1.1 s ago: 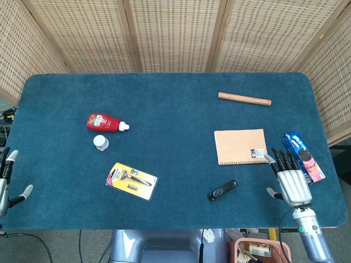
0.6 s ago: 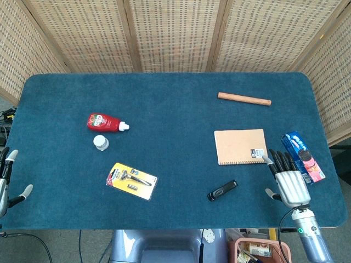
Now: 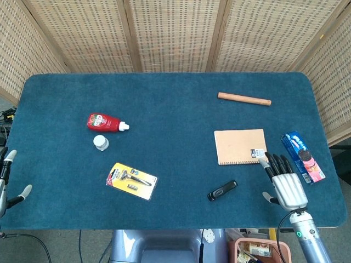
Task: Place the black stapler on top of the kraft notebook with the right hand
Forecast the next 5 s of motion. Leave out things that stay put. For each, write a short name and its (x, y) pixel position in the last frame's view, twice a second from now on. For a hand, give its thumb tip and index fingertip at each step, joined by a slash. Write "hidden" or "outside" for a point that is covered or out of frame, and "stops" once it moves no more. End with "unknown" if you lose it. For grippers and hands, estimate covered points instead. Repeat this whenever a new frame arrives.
black stapler: (223, 190) (223, 190) (223, 190) (223, 190) (223, 190) (220, 187) (219, 175) (223, 158) (230, 147) (234, 147) (234, 147)
right robot hand: (264, 193)/(260, 159) (239, 200)/(230, 168) (227, 205)/(217, 176) (223, 202)/(214, 178) (222, 200)/(216, 185) (222, 198)/(216, 184) (220, 187)/(213, 172) (221, 168)/(216, 153) (225, 154)/(221, 140) (226, 153)/(221, 139) (224, 153)/(220, 135)

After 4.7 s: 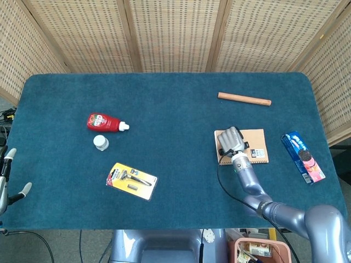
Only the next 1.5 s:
right robot hand: (225, 153)/(220, 140) (224, 152)/(220, 131) (222, 150)/(220, 126) (239, 171)/(235, 142)

